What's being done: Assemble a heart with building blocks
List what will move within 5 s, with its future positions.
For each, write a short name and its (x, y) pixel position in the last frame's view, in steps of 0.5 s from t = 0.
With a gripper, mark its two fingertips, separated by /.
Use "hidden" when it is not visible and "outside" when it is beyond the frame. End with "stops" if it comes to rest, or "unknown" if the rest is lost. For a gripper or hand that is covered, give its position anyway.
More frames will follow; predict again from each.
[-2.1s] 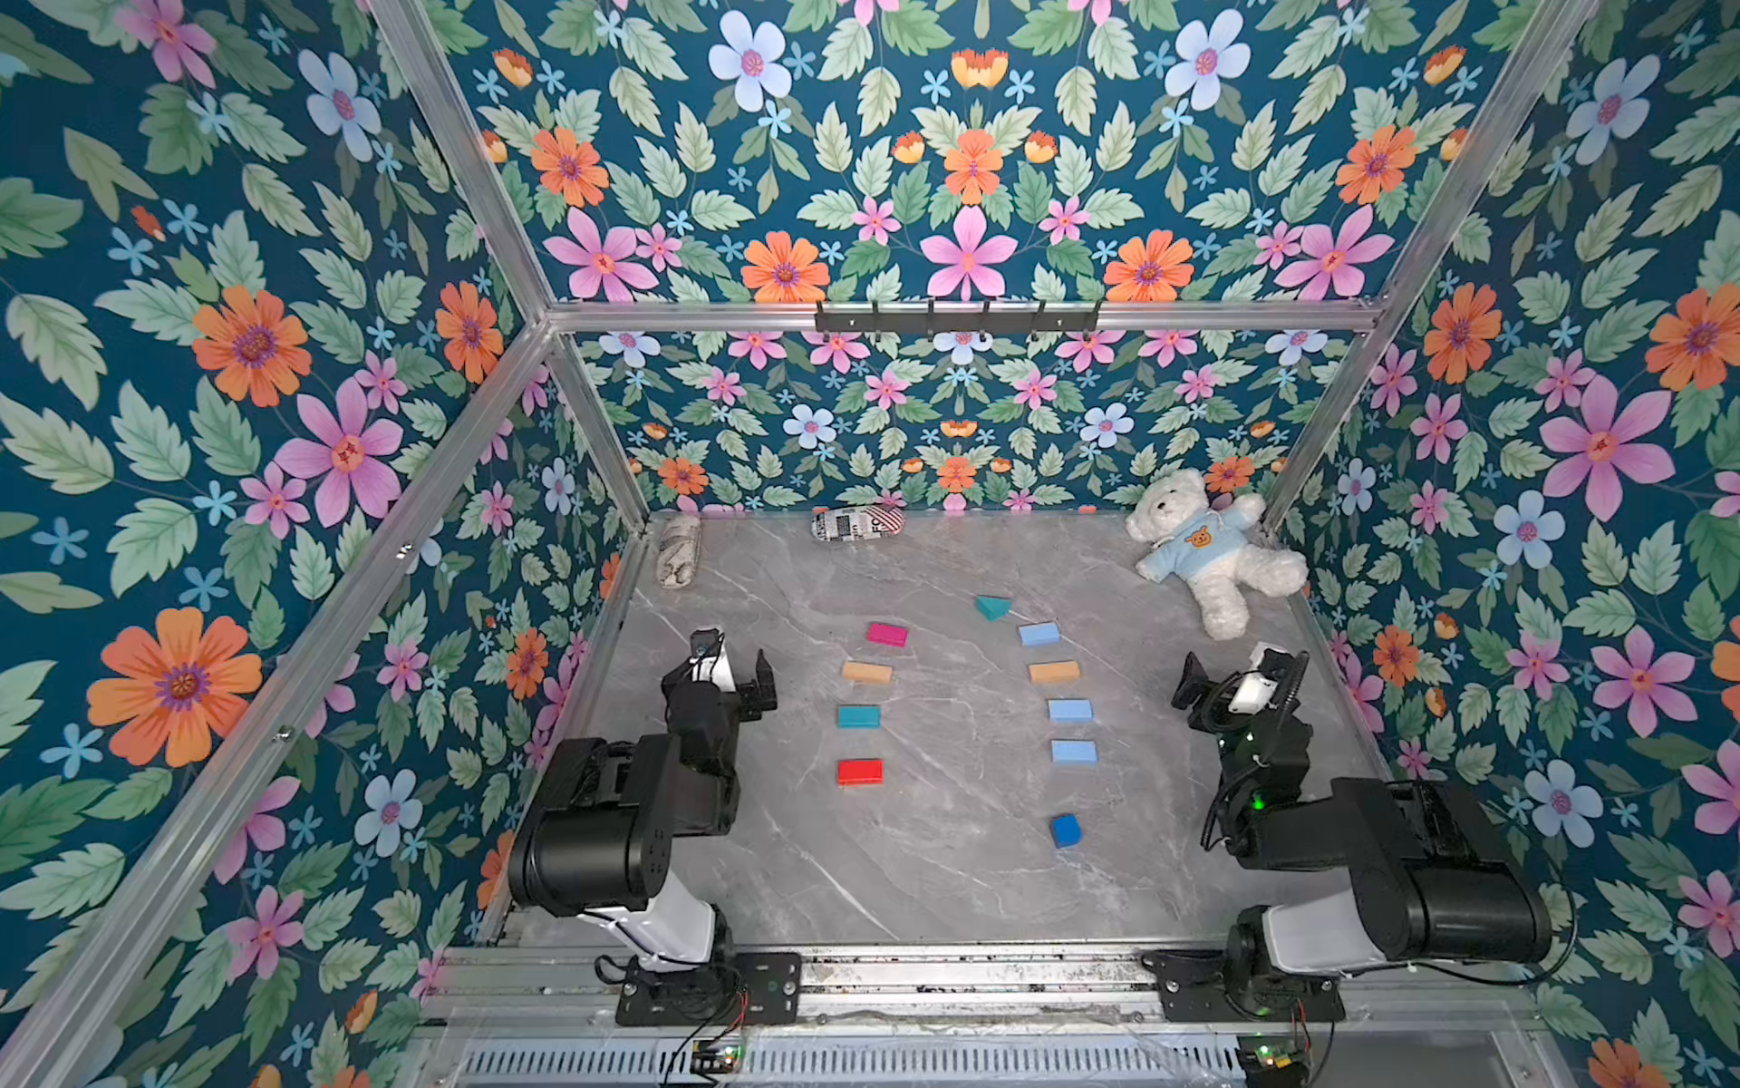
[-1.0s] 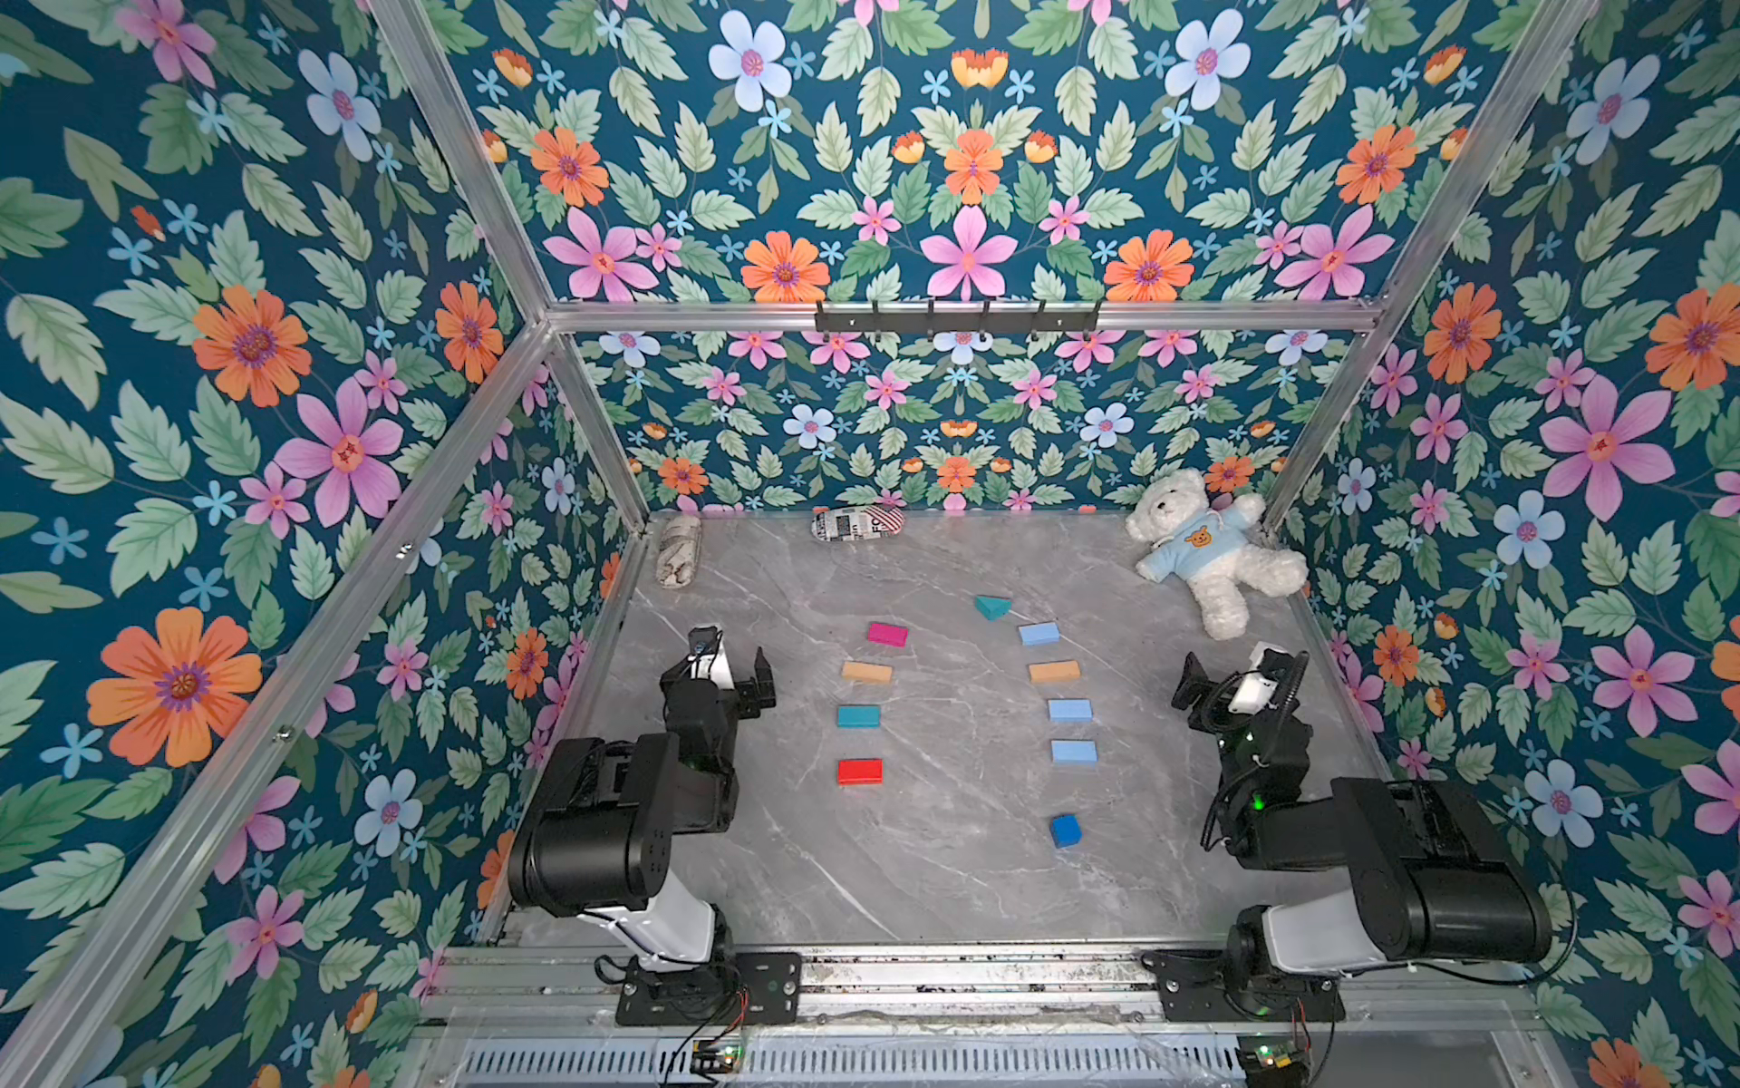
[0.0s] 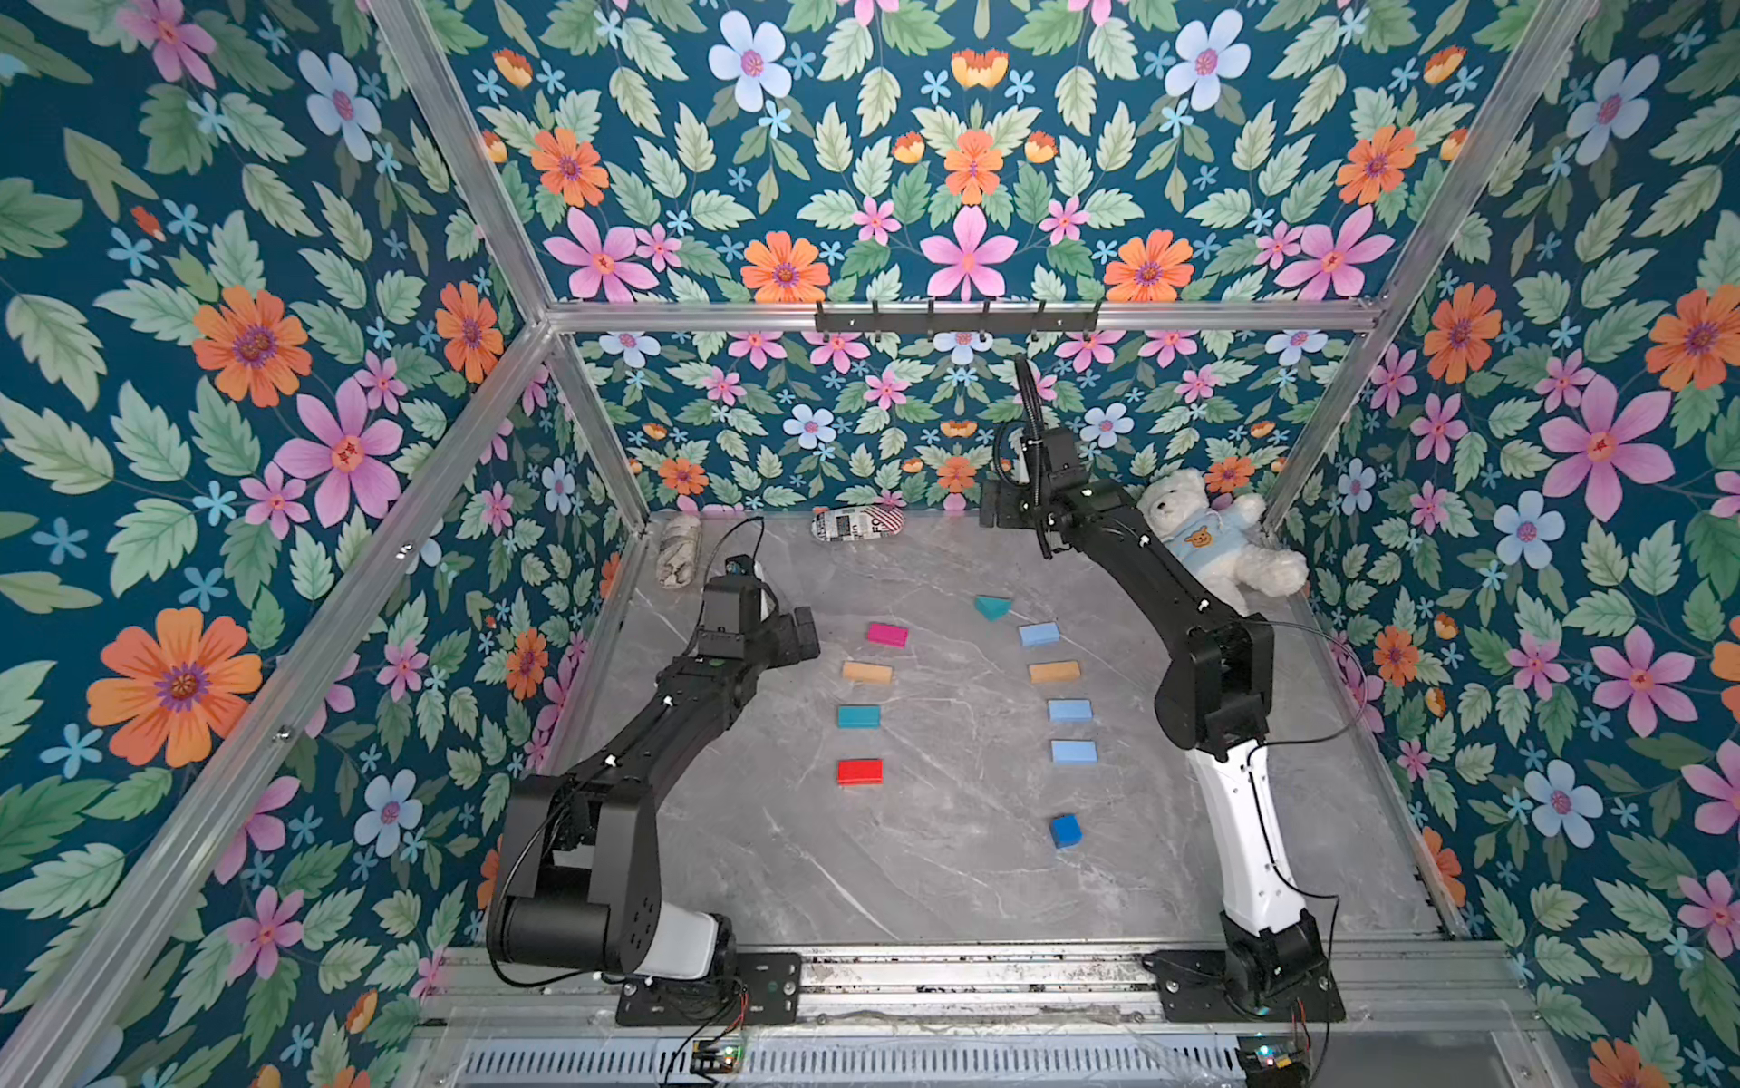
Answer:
right gripper: (987, 481)/(987, 522) (982, 568)/(987, 604) (978, 572)/(984, 607) (978, 574)/(988, 607) (983, 596)/(1002, 618) (980, 599)/(998, 621) (983, 605)/(1000, 624) (979, 611)/(995, 630) (974, 618)/(991, 637) stops

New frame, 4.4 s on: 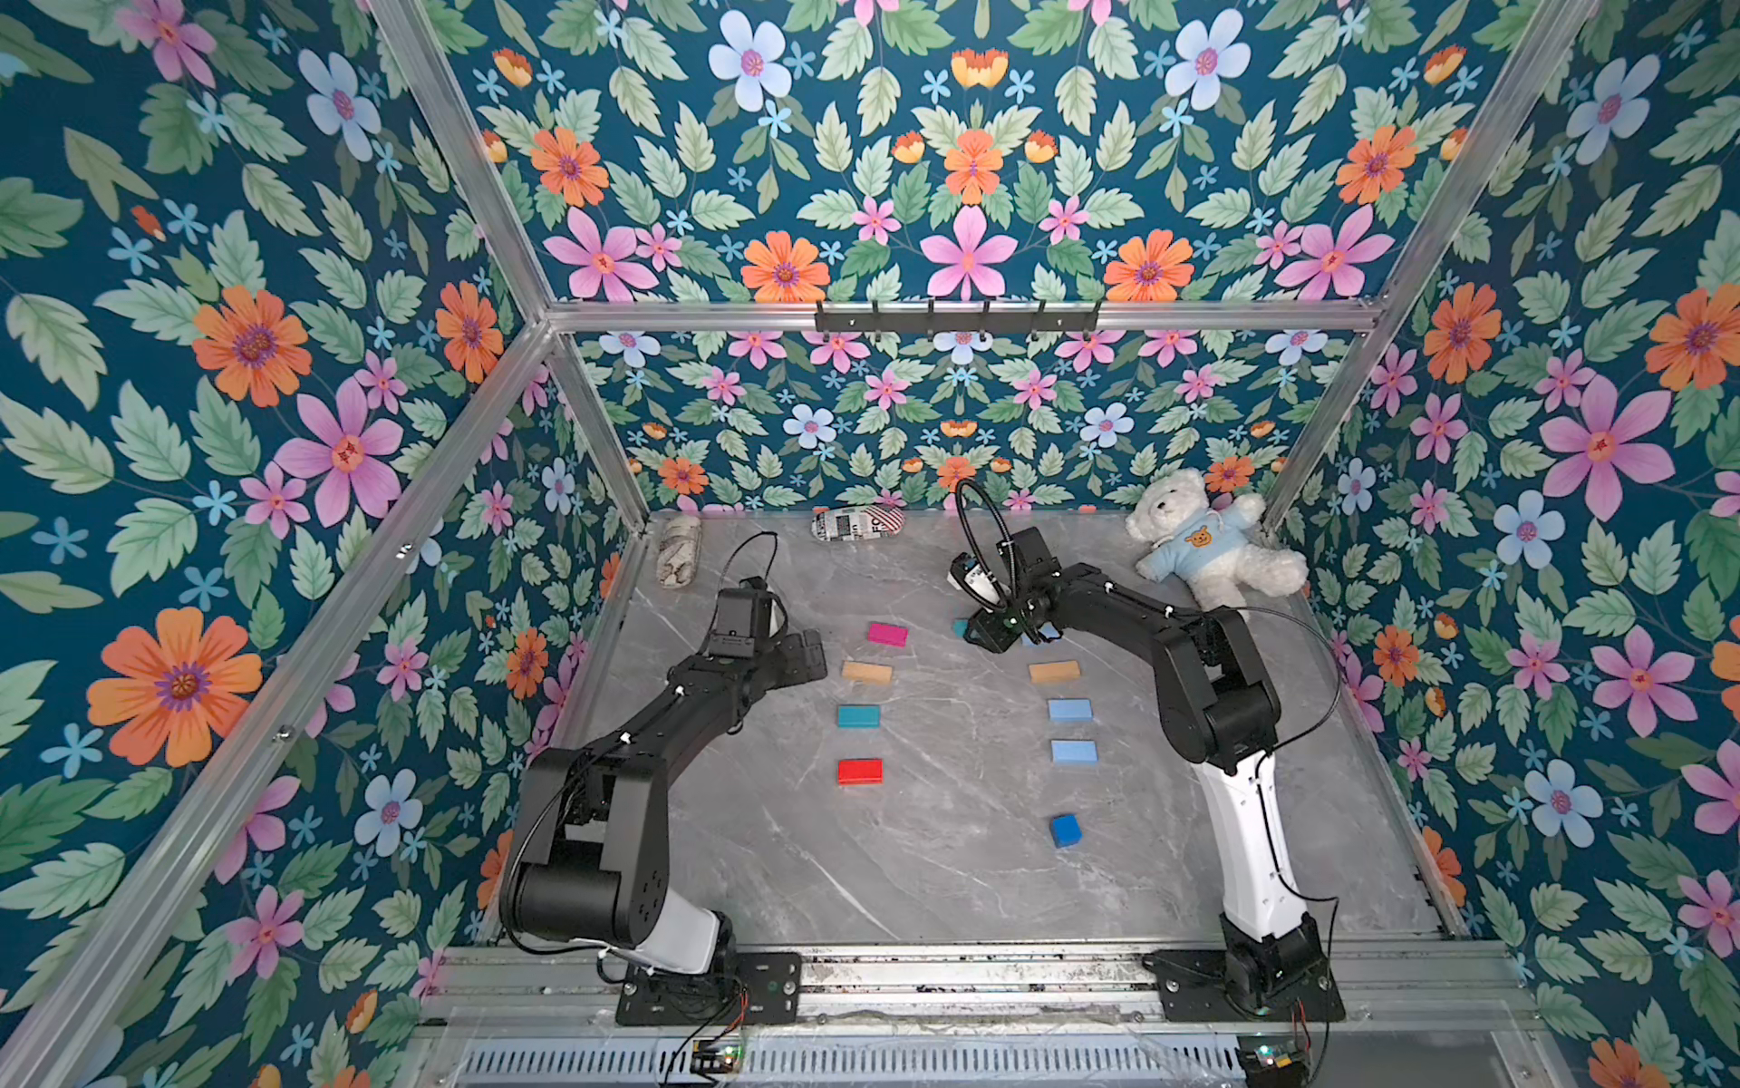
left gripper: (813, 636)/(818, 675) (813, 638)/(818, 676) (813, 639)/(818, 677) (835, 631)/(838, 667) (889, 612)/(886, 642) (889, 616)/(886, 643) (889, 619)/(886, 644) (889, 623)/(886, 645) (899, 624)/(893, 646) (908, 626)/(900, 647) (927, 631)/(916, 652)
right gripper: (971, 623)/(987, 642) (967, 625)/(985, 645) (964, 627)/(983, 648) (982, 622)/(997, 646) (1030, 607)/(1036, 636) (1030, 612)/(1036, 639) (1030, 617)/(1036, 642) (1030, 623)/(1036, 645) (1041, 628)/(1047, 650) (1052, 634)/(1058, 656) (1055, 636)/(1060, 658)

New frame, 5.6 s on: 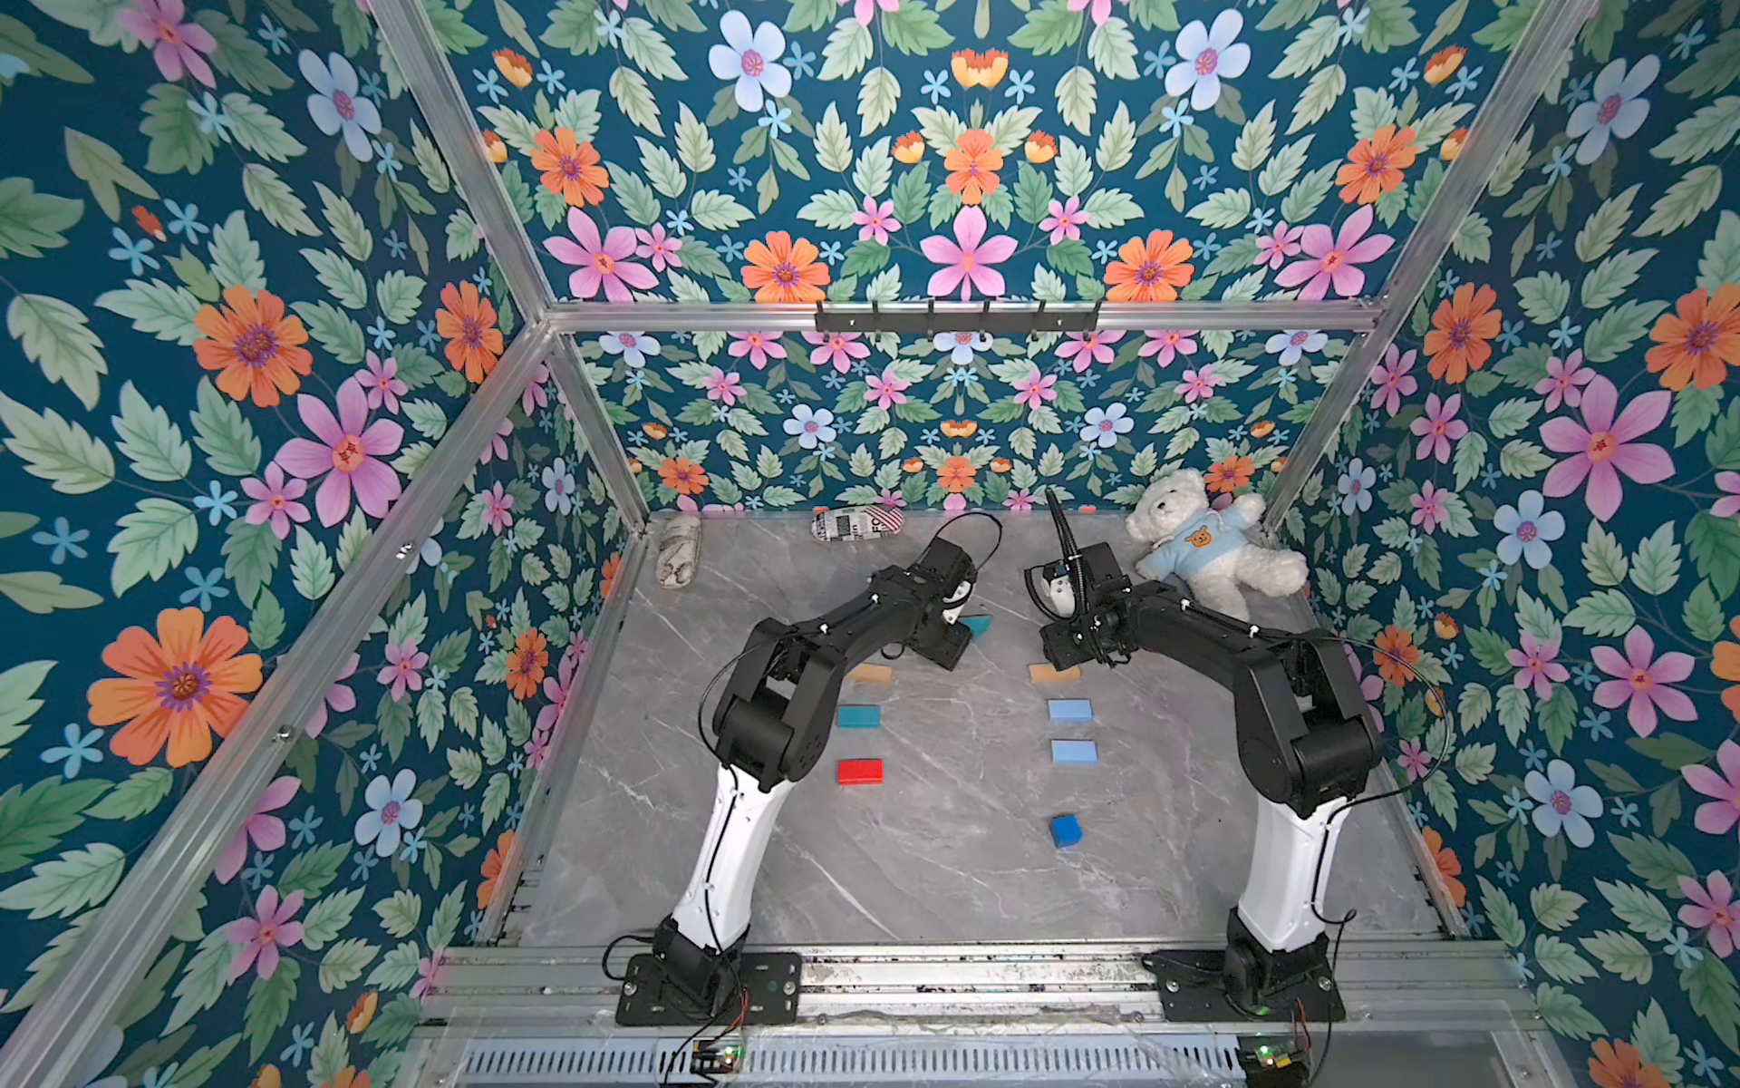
left gripper: (949, 636)/(935, 658) (952, 633)/(939, 654) (956, 630)/(942, 649) (948, 629)/(935, 650) (934, 630)/(920, 653) (919, 631)/(906, 657) (911, 633)/(897, 660) stops
right gripper: (1058, 639)/(1063, 661) (1056, 637)/(1062, 659) (1055, 635)/(1061, 656) (1047, 634)/(1054, 655) (1033, 634)/(1043, 654) (1020, 634)/(1032, 653) (1010, 633)/(1024, 652) stops

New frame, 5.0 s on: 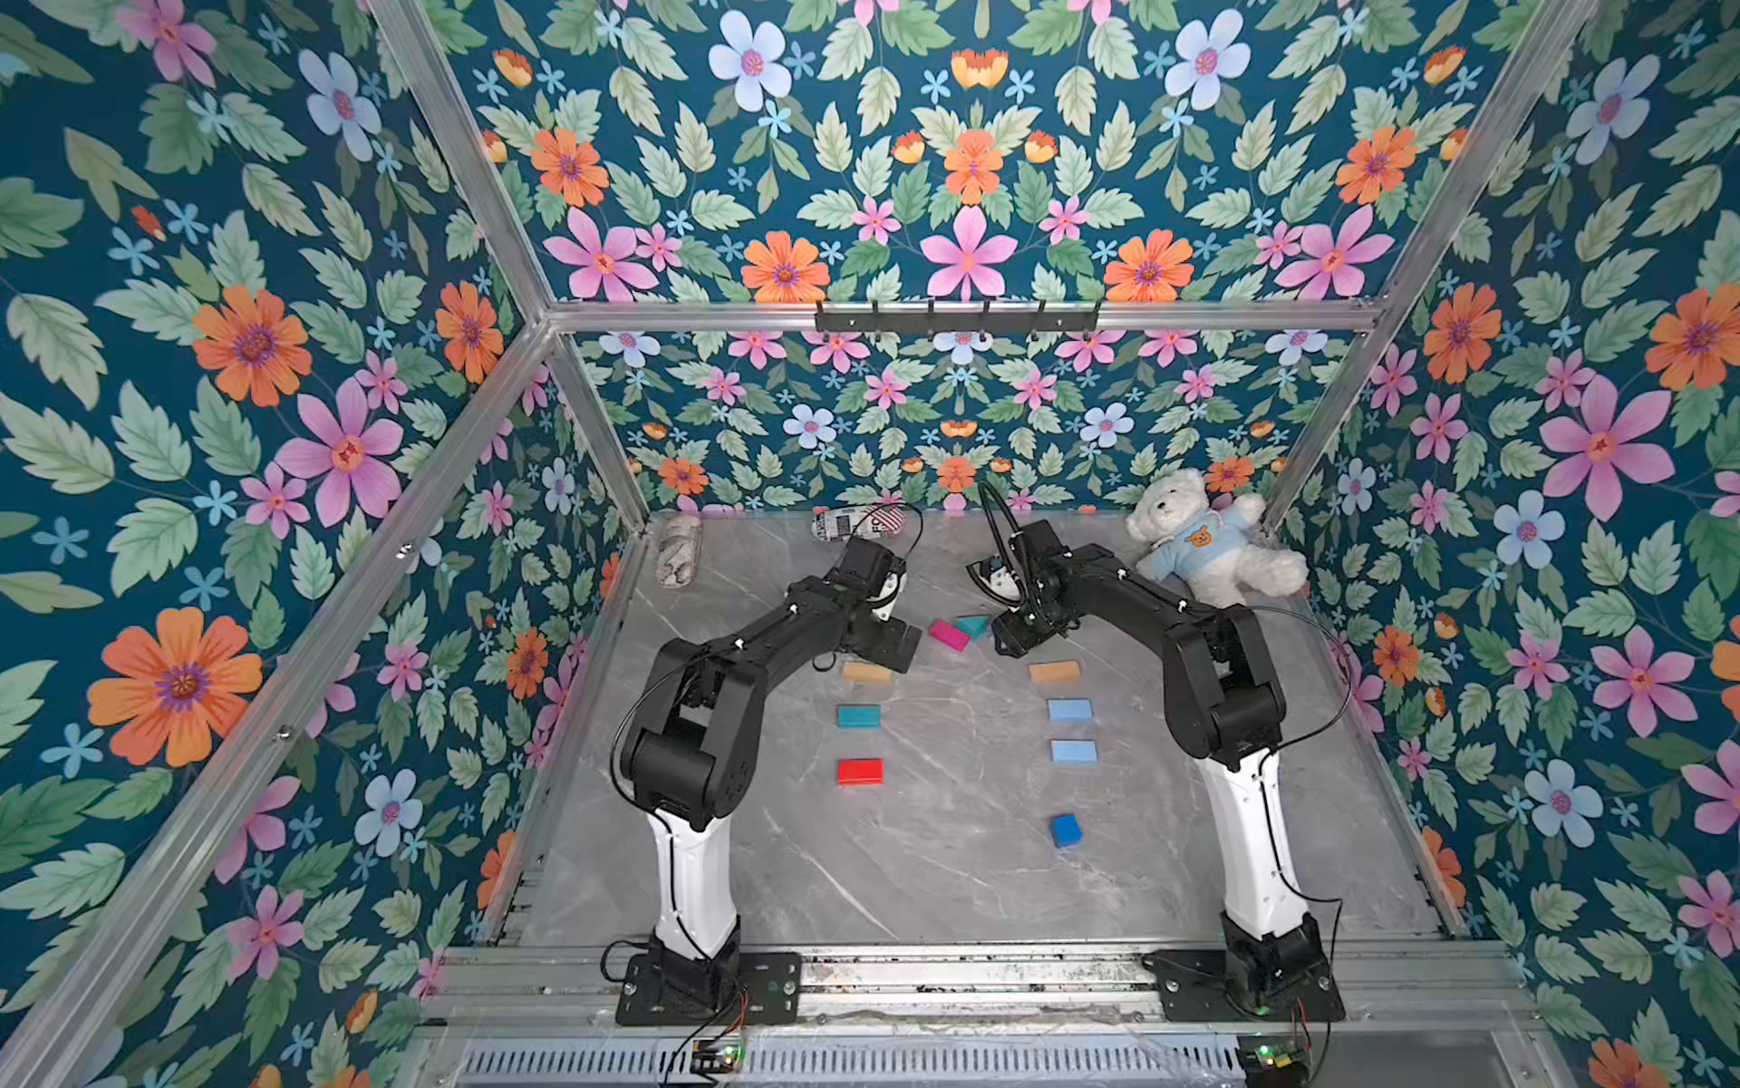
left gripper: (900, 639)/(886, 666) (900, 639)/(886, 666) (900, 639)/(886, 666) (898, 638)/(885, 665) (897, 636)/(884, 664) (897, 635)/(883, 663) (892, 635)/(877, 662) (881, 654)/(860, 679) stops
right gripper: (1003, 628)/(1017, 647) (1000, 628)/(1014, 647) (998, 626)/(1011, 645) (995, 626)/(1008, 645) (990, 627)/(1004, 646) (984, 629)/(1000, 652) (1001, 629)/(1020, 653) (1046, 658)/(1065, 682) stops

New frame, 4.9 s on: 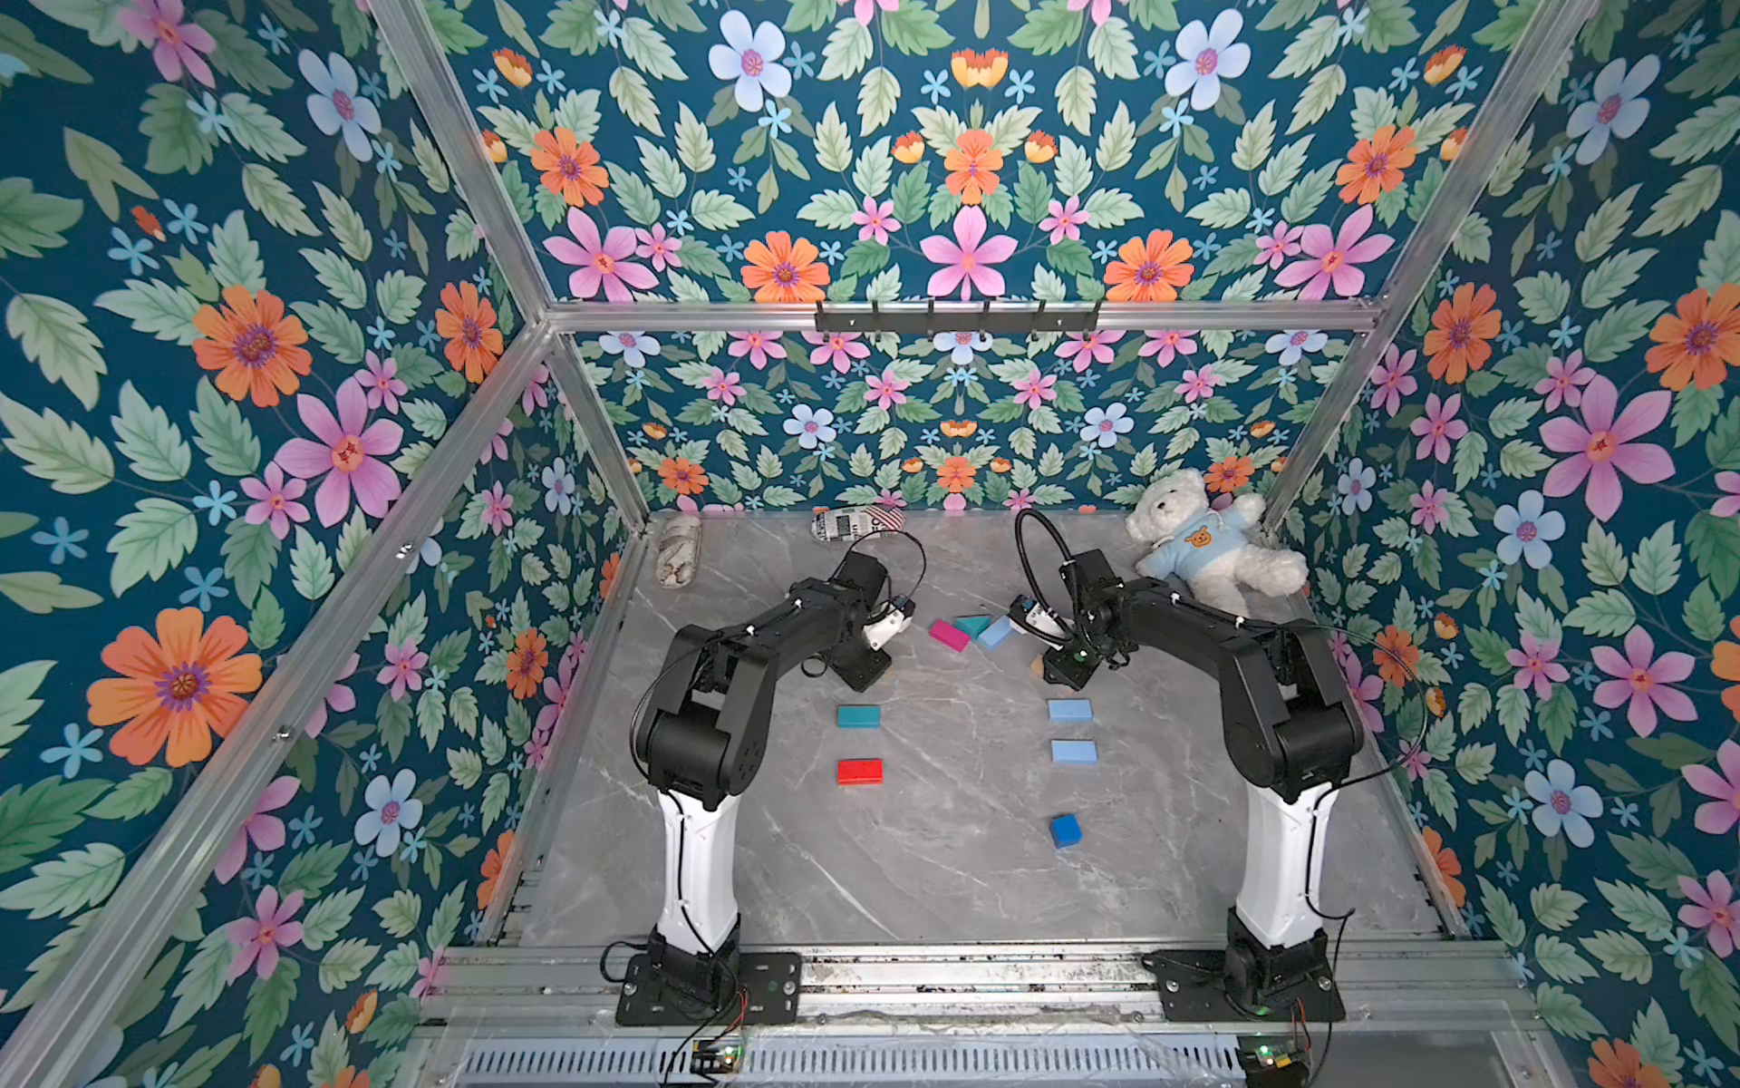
left gripper: (873, 658)/(859, 677) (895, 656)/(881, 675) (909, 658)/(895, 674) (912, 655)/(898, 671) (916, 650)/(903, 666) (921, 646)/(907, 662) stops
right gripper: (1058, 658)/(1071, 677) (1062, 650)/(1076, 669) (1060, 640)/(1074, 659) (1059, 641)/(1073, 661) (1055, 639)/(1068, 658) (1050, 637)/(1064, 656) (1043, 636)/(1056, 656) (1039, 636)/(1053, 656) (1036, 634)/(1049, 653) (1030, 634)/(1044, 653) (1014, 645)/(1030, 664)

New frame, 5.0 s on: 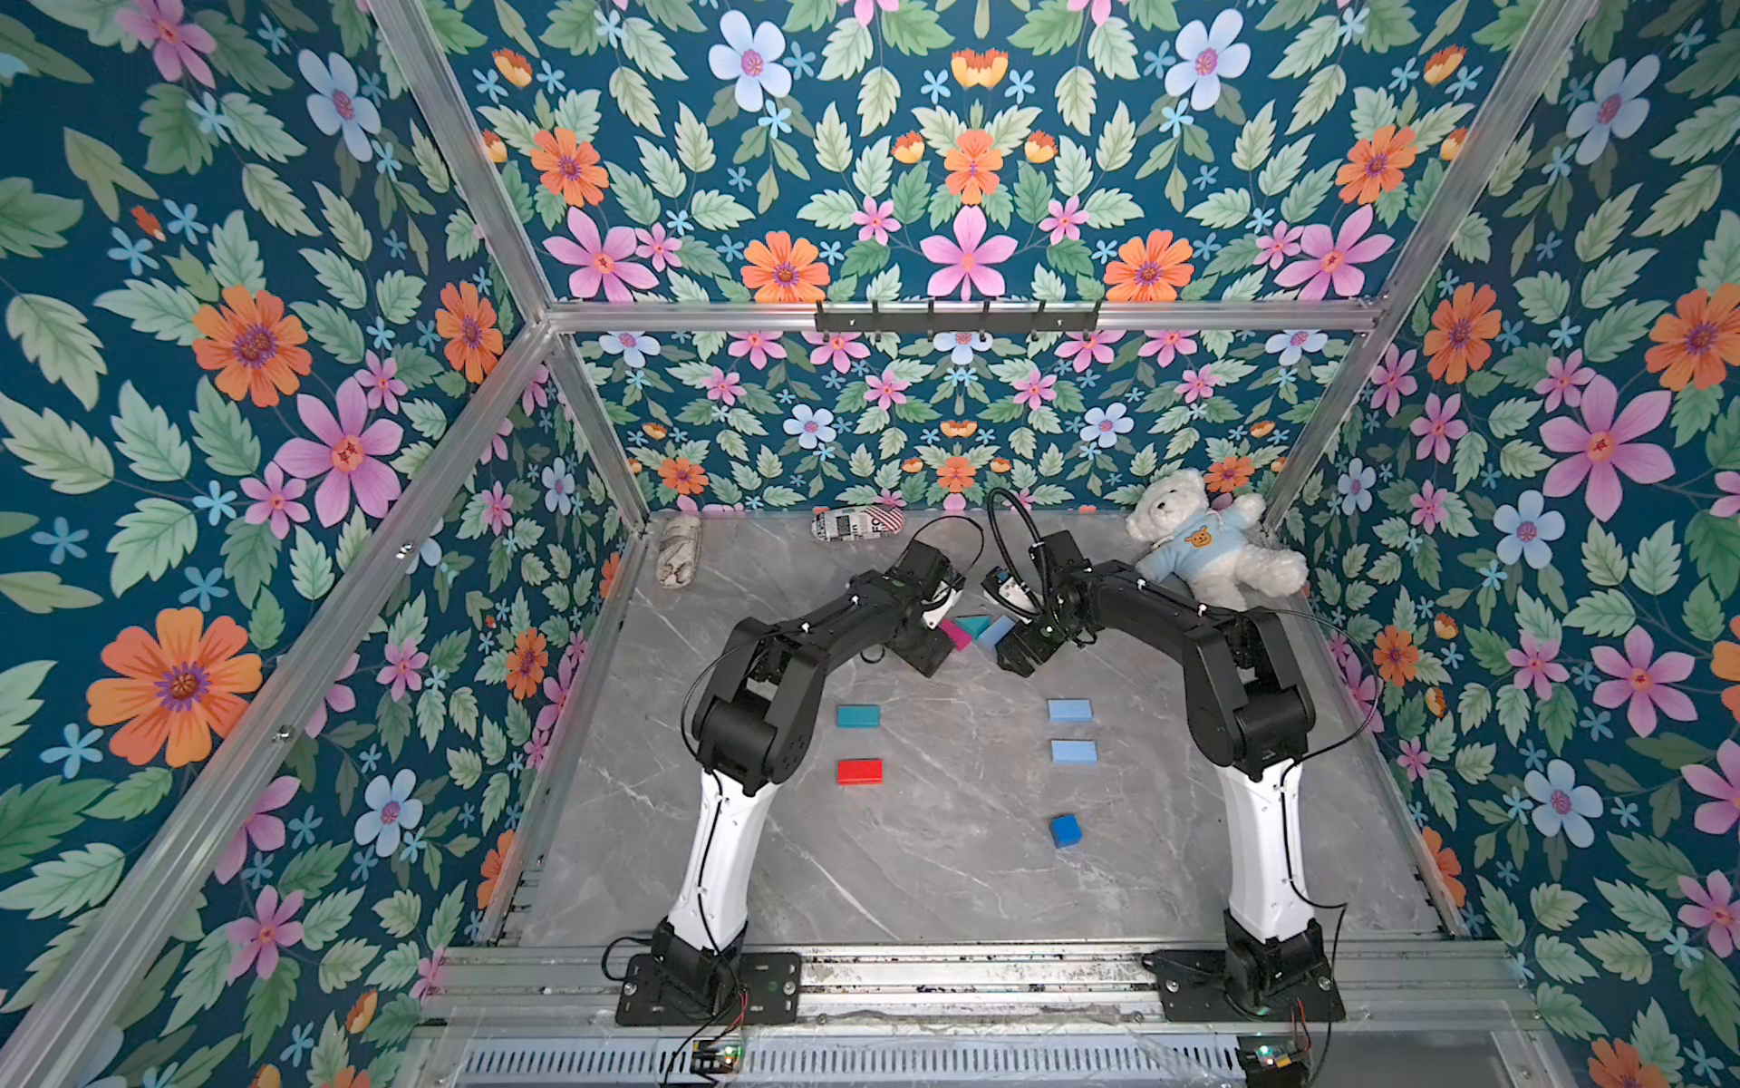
light blue block: (1069, 707) (1069, 707) (1069, 707) (1069, 707) (1069, 707) (1076, 687) (1097, 640) (1099, 645) (1088, 647) stops
left gripper: (930, 639)/(916, 658) (917, 652)/(895, 677) (876, 696)/(853, 720) (867, 706)/(851, 725) (867, 702)/(851, 721) (885, 685)/(871, 705) (937, 682)/(930, 706) (944, 678)/(931, 700) stops
right gripper: (1014, 645)/(1030, 664) (1037, 657)/(1057, 681) (1073, 696)/(1094, 720) (1072, 704)/(1088, 726) (1075, 703)/(1089, 723) (1084, 683)/(1097, 703) (1102, 640)/(1113, 664) (1102, 642)/(1112, 667) (1090, 644)/(1101, 669) stops

